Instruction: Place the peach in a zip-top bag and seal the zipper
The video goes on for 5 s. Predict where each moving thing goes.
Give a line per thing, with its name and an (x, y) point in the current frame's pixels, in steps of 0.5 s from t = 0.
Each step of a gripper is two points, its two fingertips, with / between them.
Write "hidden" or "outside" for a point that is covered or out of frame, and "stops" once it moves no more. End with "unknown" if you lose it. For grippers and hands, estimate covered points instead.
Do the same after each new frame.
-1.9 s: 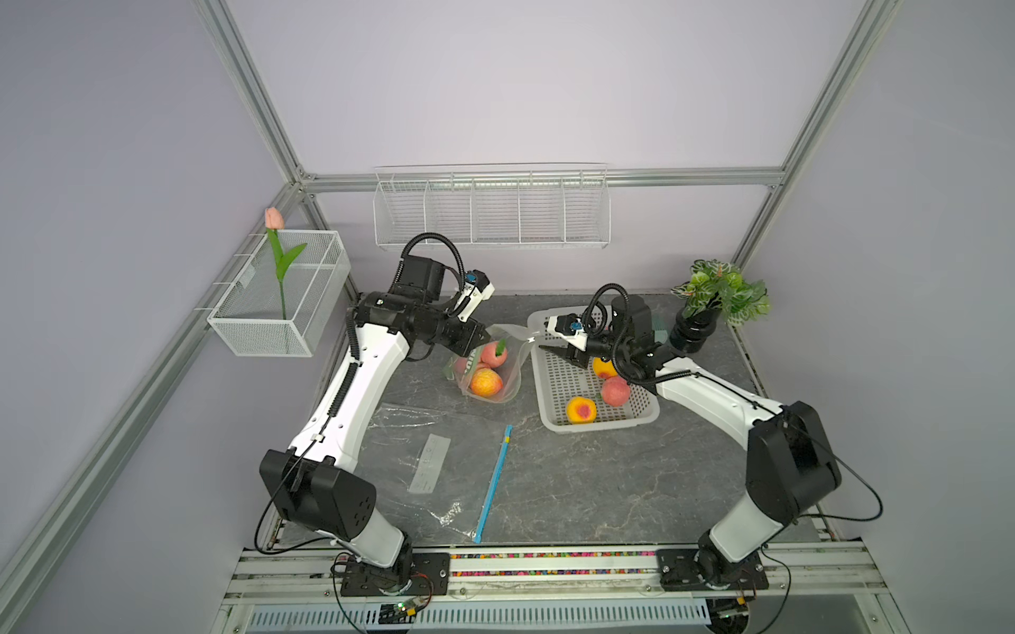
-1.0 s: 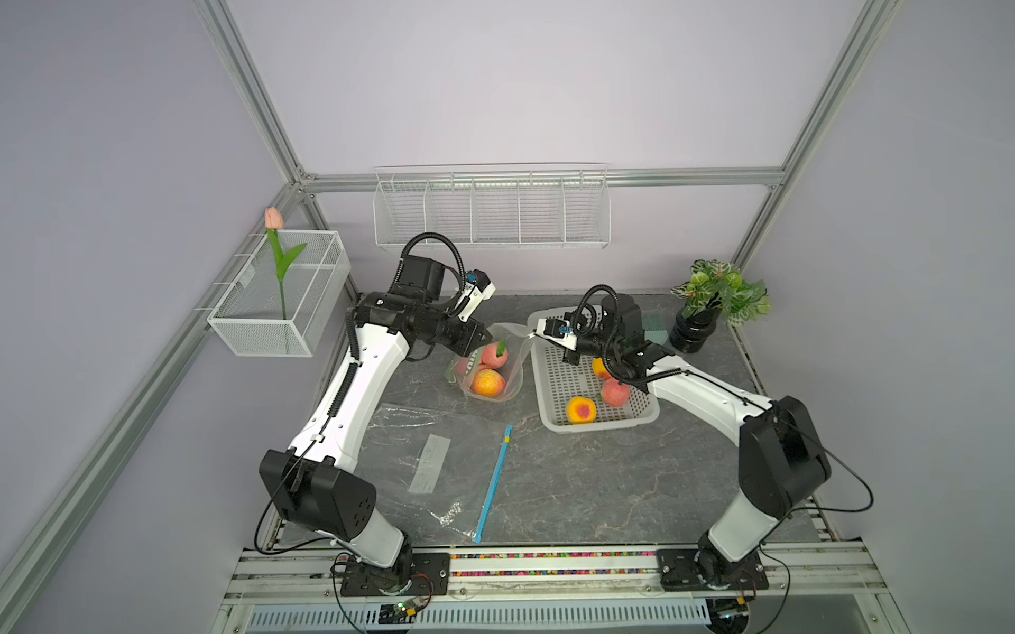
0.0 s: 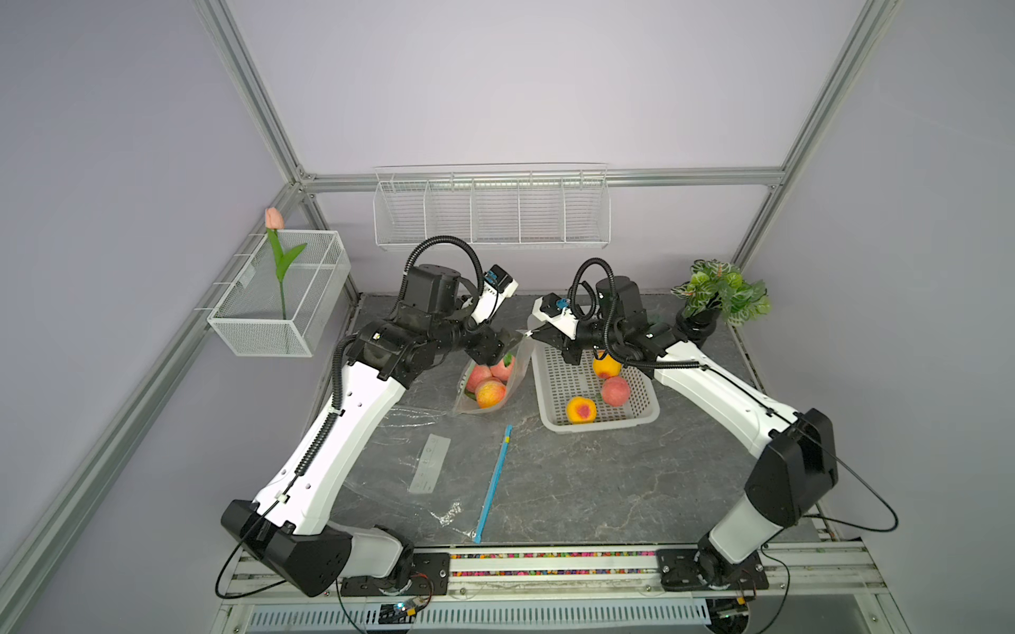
robot's left gripper: (497, 316)/(520, 337) (512, 320)/(529, 337) (519, 327)/(530, 339) (526, 333)/(528, 335) (524, 332)/(526, 334) (519, 330)/(522, 333) (505, 337)/(508, 339) (490, 350)/(493, 353) (477, 366)/(481, 368) (467, 374)/(471, 377) (460, 376)/(467, 381)
robot's right gripper: (531, 335)/(531, 334) (530, 337)/(530, 336) (529, 337)/(529, 335) (529, 337)/(529, 336) (530, 335)/(530, 334) (533, 326)/(533, 325) (534, 316)/(535, 315) (540, 309)/(541, 309) stops

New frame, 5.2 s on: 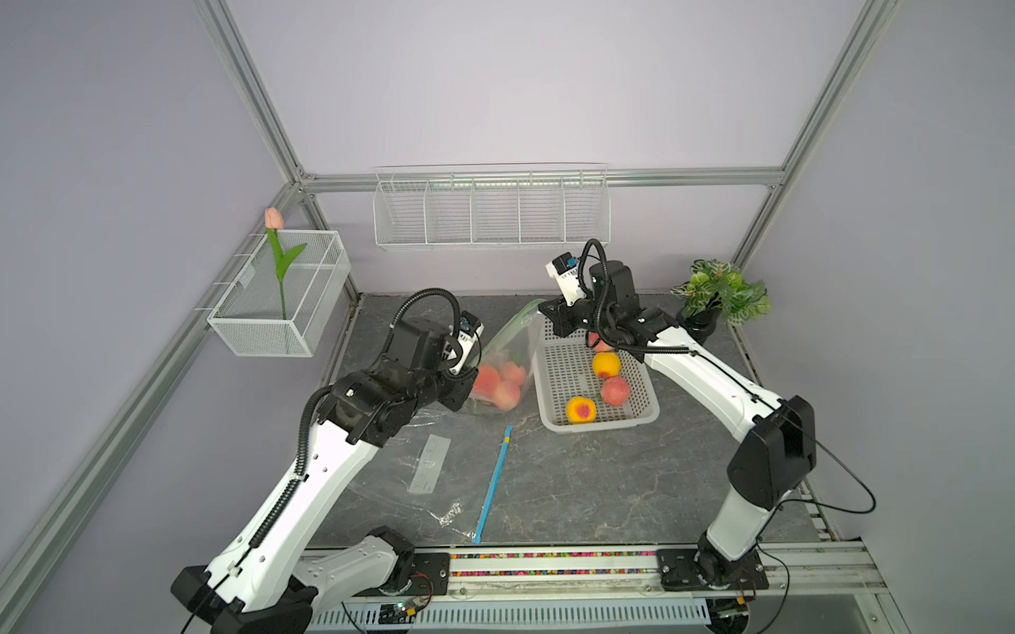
green-printed zip bag with peaches: (500, 366) (496, 365) (493, 363) (488, 359) (466, 350) (425, 341) (396, 335) (417, 338) (436, 339) (445, 340) (451, 341)
robot's left gripper: (457, 362)/(476, 375) (482, 328)/(503, 340) (499, 334)/(504, 336) (491, 328)/(492, 328) (434, 305)/(434, 305) (373, 297)/(373, 297) (436, 313)/(436, 313) (479, 325)/(479, 325) (499, 330)/(499, 330) (506, 324)/(506, 324) (498, 317)/(519, 322)
robot's right gripper: (539, 305)/(539, 304) (536, 307)/(537, 306) (534, 308)/(535, 307) (529, 315)/(551, 299) (544, 313)/(570, 295) (550, 325)/(576, 307) (561, 338)/(587, 320) (575, 346)/(603, 329) (578, 347)/(606, 331) stops

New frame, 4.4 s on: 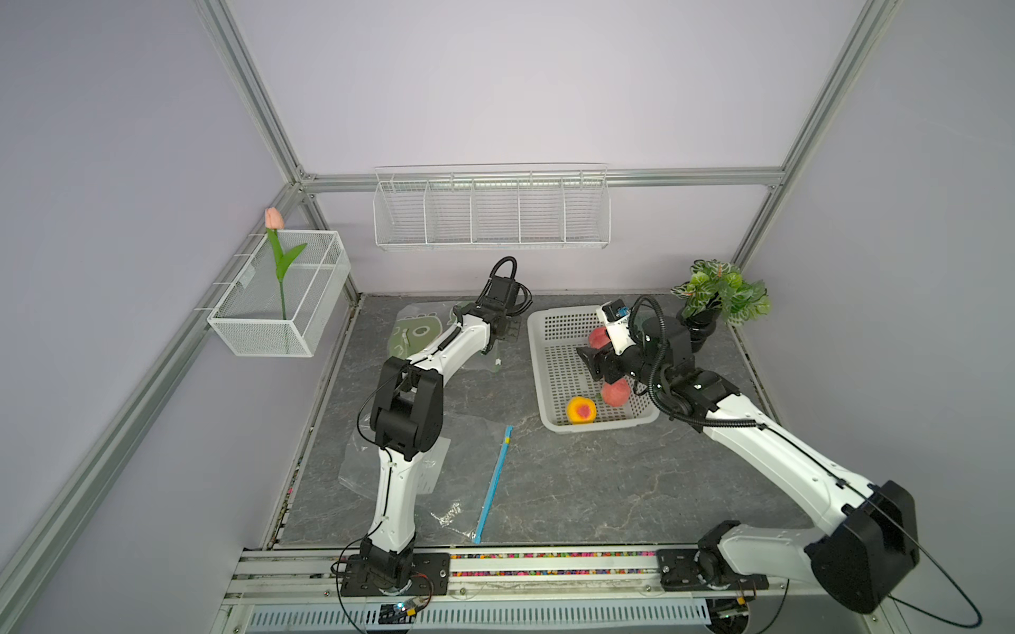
robot's left gripper: (505, 326)/(505, 326) (499, 319)/(519, 324) (484, 320)/(509, 324) (459, 384)/(486, 385) (469, 430)/(494, 432) (483, 455)/(510, 463) (485, 468)/(509, 479) (484, 472)/(501, 480) (485, 472)/(495, 476) (489, 474)/(490, 474) (498, 452)/(498, 452)
robot's right gripper: (579, 348)/(606, 332) (580, 350)/(608, 335) (583, 355)/(611, 340) (587, 361)/(615, 348) (592, 380)/(619, 369) (593, 383)/(620, 372) (592, 384)/(619, 374) (591, 385)/(619, 375) (591, 387)/(618, 377) (590, 390)/(618, 381) (582, 392)/(608, 381)

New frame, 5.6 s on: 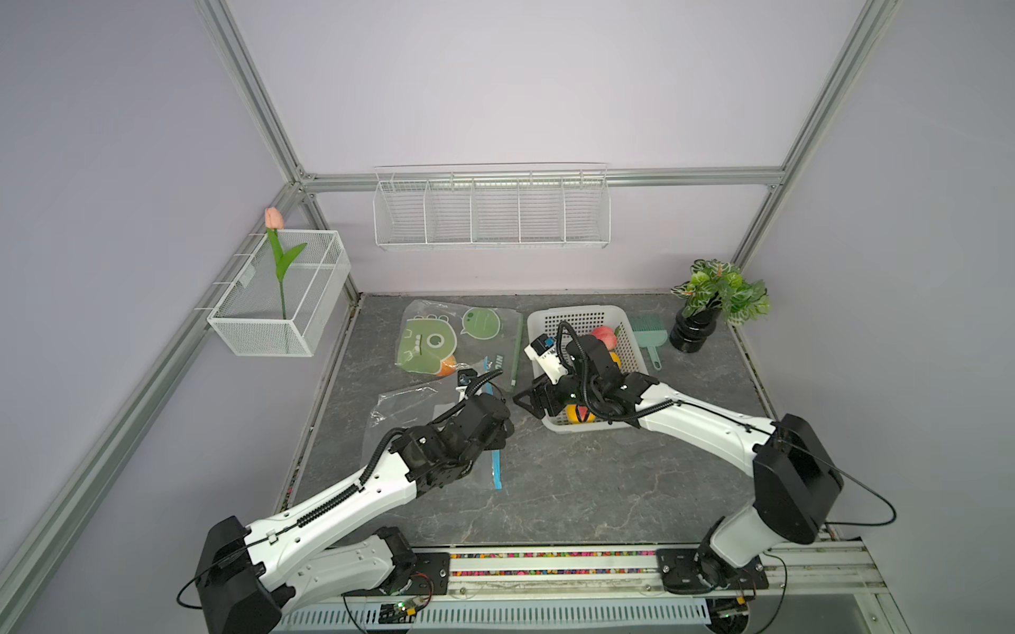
clear bag with blue zipper: (435, 434) (447, 425) (442, 422) (441, 419) (449, 422) (463, 429) (463, 429) (469, 416) (463, 408) stops
robot's left gripper: (489, 417)/(489, 417) (495, 406)/(496, 406) (484, 406)/(485, 406) (488, 400)/(488, 400) (493, 397)/(493, 397) (494, 391)/(495, 391) (504, 399)/(504, 399) (497, 391)/(497, 391) (489, 388)/(490, 388) (495, 401)/(513, 405) (494, 399)/(505, 400)
robot's right gripper: (514, 399)/(533, 384) (495, 404)/(512, 390) (500, 399)/(517, 385) (495, 404)/(510, 392) (499, 404)/(512, 395) (517, 394)/(527, 391) (500, 393)/(516, 385) (511, 377)/(521, 373) (512, 382)/(518, 381) (503, 384)/(504, 384) (501, 385)/(502, 385)

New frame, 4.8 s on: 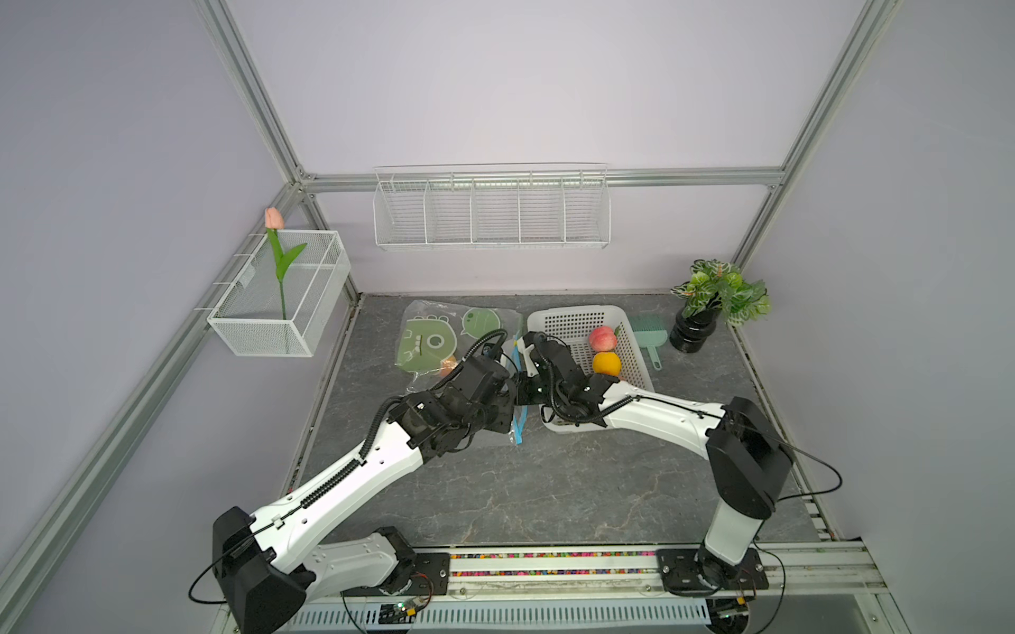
robot's left gripper: (496, 401)/(511, 404) (485, 383)/(498, 382) (494, 373)/(506, 371) (499, 384)/(507, 383) (500, 383)/(500, 383) (482, 376)/(483, 376) stops
robot's right gripper: (504, 384)/(505, 384) (500, 385)/(501, 385) (499, 386)/(500, 386) (500, 387)/(501, 387) (498, 376)/(510, 374) (512, 380)/(527, 376) (505, 386)/(524, 378) (510, 383)/(531, 371) (562, 374)/(587, 368) (572, 397)/(599, 390) (567, 402)/(594, 395)

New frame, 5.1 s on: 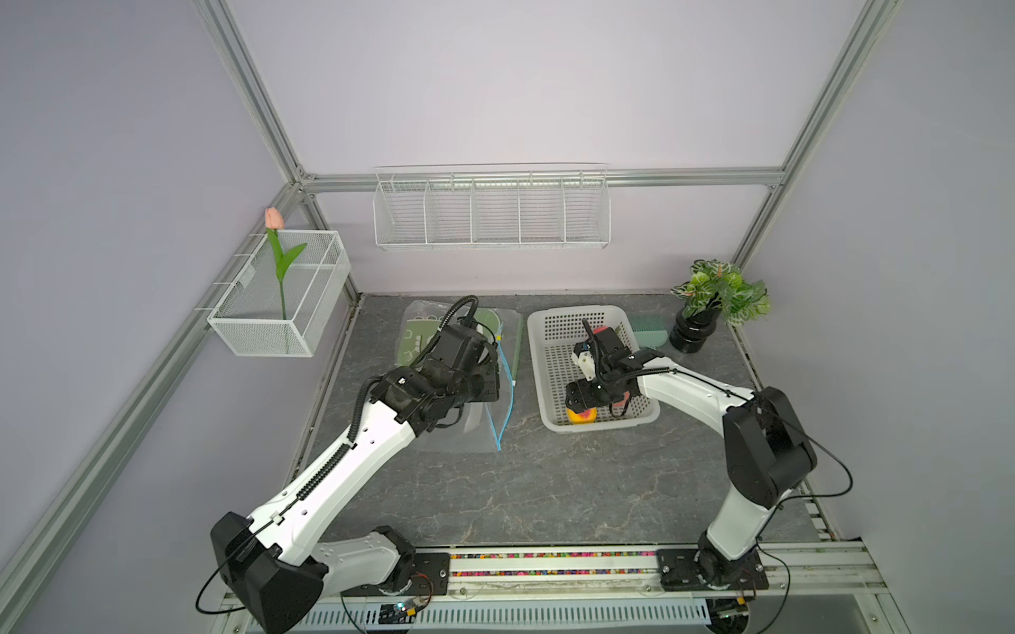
yellow peach with red spot: (580, 411) (585, 411) (576, 384) (541, 360) (530, 365) (527, 374) (523, 387) (519, 391) (515, 388) (449, 428) (425, 434)
robot's left gripper: (490, 377)/(490, 377) (490, 378)/(491, 377) (492, 377)/(493, 377) (500, 374)/(500, 374) (507, 375)/(507, 375) (510, 375)/(511, 375) (510, 371)/(510, 371) (511, 369)/(512, 369) (508, 371)/(508, 370) (502, 376)/(502, 376) (496, 380)/(496, 379)
robot's right gripper: (567, 403)/(594, 396) (569, 409)/(592, 401) (564, 378)/(586, 374) (534, 356)/(550, 349) (514, 364)/(527, 358) (518, 364)/(535, 359) (512, 382)/(529, 375) (505, 386)/(519, 380) (501, 382)/(521, 376) (505, 382)/(527, 370) (559, 359)/(591, 352)

